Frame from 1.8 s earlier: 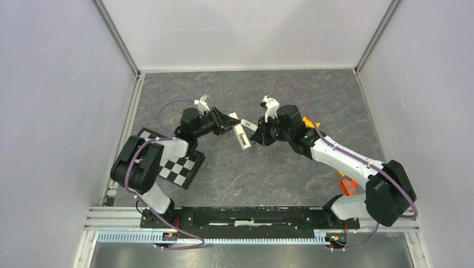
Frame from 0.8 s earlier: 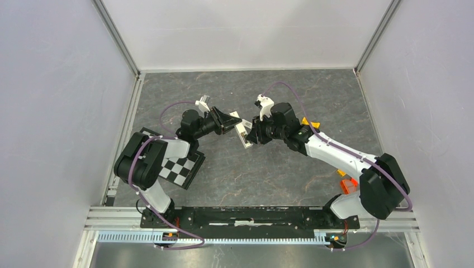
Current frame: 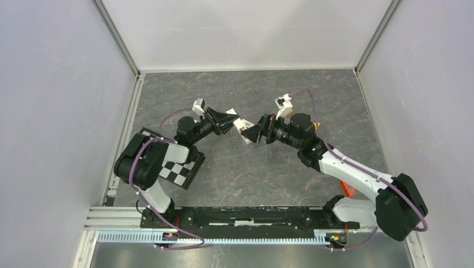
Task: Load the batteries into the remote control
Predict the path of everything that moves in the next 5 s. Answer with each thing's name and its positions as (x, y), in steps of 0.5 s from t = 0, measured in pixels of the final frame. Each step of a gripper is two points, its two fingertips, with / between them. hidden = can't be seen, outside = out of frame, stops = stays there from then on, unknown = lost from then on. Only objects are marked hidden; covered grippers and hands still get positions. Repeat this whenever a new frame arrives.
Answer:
white remote control: (240, 126) (236, 119) (237, 118) (237, 116) (238, 114) (240, 118) (242, 121) (242, 123) (241, 125) (240, 127) (244, 135)
robot's left gripper: (239, 118)/(239, 115) (235, 111)/(234, 107) (237, 110)/(235, 107) (239, 110)/(237, 107) (239, 106)/(237, 103) (241, 107)/(241, 105) (243, 111)/(243, 110) (242, 113)/(243, 112) (241, 116)/(242, 114) (239, 119)/(241, 117) (231, 125)/(239, 117)
robot's right gripper: (242, 132)/(254, 129) (244, 123)/(249, 124) (244, 122)/(247, 123) (244, 121)/(246, 122) (244, 119)/(245, 121) (244, 123)/(248, 126) (246, 130)/(251, 126) (247, 132)/(250, 130) (242, 135)/(255, 128) (235, 135)/(246, 127) (244, 136)/(248, 132)

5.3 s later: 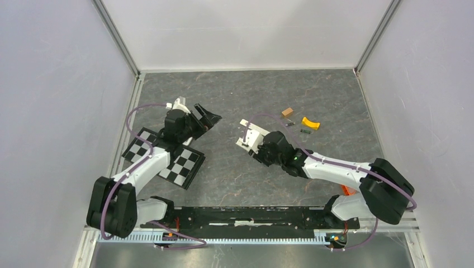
white remote control: (252, 151) (253, 160) stops
robot's left gripper: (209, 126)/(220, 117) (202, 130)/(215, 121) (202, 130)/(215, 121) (202, 130)/(216, 121) (193, 130)/(207, 120) (194, 131)/(207, 121) (209, 131)/(220, 121) (218, 124)/(225, 116) (223, 123)/(229, 116) (226, 124)/(232, 117) (231, 127)/(236, 120)
robot's right gripper: (255, 156)/(258, 150) (257, 165)/(259, 160) (258, 168)/(261, 158) (254, 166)/(260, 148) (259, 140)/(272, 126) (261, 136)/(273, 127) (252, 131)/(264, 121) (247, 129)/(254, 120) (245, 126)/(249, 120) (247, 126)/(250, 120) (247, 127)/(249, 124)

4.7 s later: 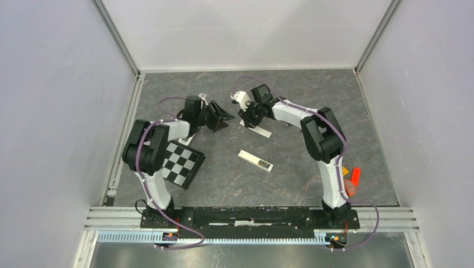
white battery cover: (256, 129) (257, 132) (256, 136) (256, 136) (256, 136) (256, 136) (258, 144) (257, 150) (258, 152) (261, 149) (253, 139)
robot's left gripper: (228, 124)/(234, 117) (233, 128)/(239, 121) (234, 127)/(239, 121) (235, 126)/(241, 121) (239, 127)/(245, 123) (241, 129)/(246, 125) (242, 139)/(248, 136) (250, 151)/(255, 147) (251, 152)/(252, 152) (254, 148)/(254, 148) (242, 138)/(242, 138)
robot's right gripper: (247, 126)/(249, 122) (247, 129)/(249, 125) (246, 133)/(249, 128) (267, 131)/(279, 129) (269, 140)/(275, 142) (266, 139)/(272, 141) (269, 145)/(275, 146) (267, 147)/(273, 148) (268, 152)/(273, 153) (268, 141)/(282, 141) (267, 143)/(274, 136)

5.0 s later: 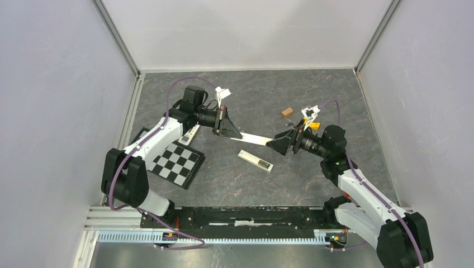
white remote control: (256, 161) (256, 161) (256, 161) (256, 161) (256, 161) (256, 160) (257, 153) (257, 144) stops
white battery cover: (253, 139) (254, 141) (255, 137) (261, 130) (283, 136) (292, 140) (292, 140) (283, 138) (268, 137) (260, 138) (258, 141)
robot's left gripper: (242, 138)/(242, 138) (241, 139)/(241, 139) (243, 134)/(243, 134) (225, 120)/(238, 122) (234, 167)/(244, 171) (242, 163)/(257, 170) (246, 155)/(262, 160) (240, 142)/(255, 143) (223, 139)/(238, 133) (233, 139)/(242, 132) (234, 141)/(243, 134)
robot's right gripper: (267, 143)/(274, 136) (266, 146)/(268, 141) (267, 141)/(267, 140) (273, 129)/(273, 129) (290, 138)/(290, 138) (293, 140)/(293, 140) (295, 141)/(295, 141) (288, 138)/(288, 138) (273, 139)/(273, 139) (267, 139)/(267, 139) (266, 142)/(266, 142)

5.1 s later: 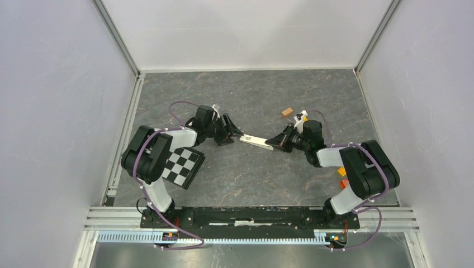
robot's left gripper: (234, 140)/(243, 134) (234, 140)/(242, 134) (234, 140)/(242, 134) (234, 140)/(242, 135) (234, 140)/(241, 135) (234, 140)/(241, 135) (234, 140)/(241, 135) (236, 133)/(243, 128) (239, 134)/(247, 131) (243, 136)/(248, 135) (244, 137)/(249, 135)

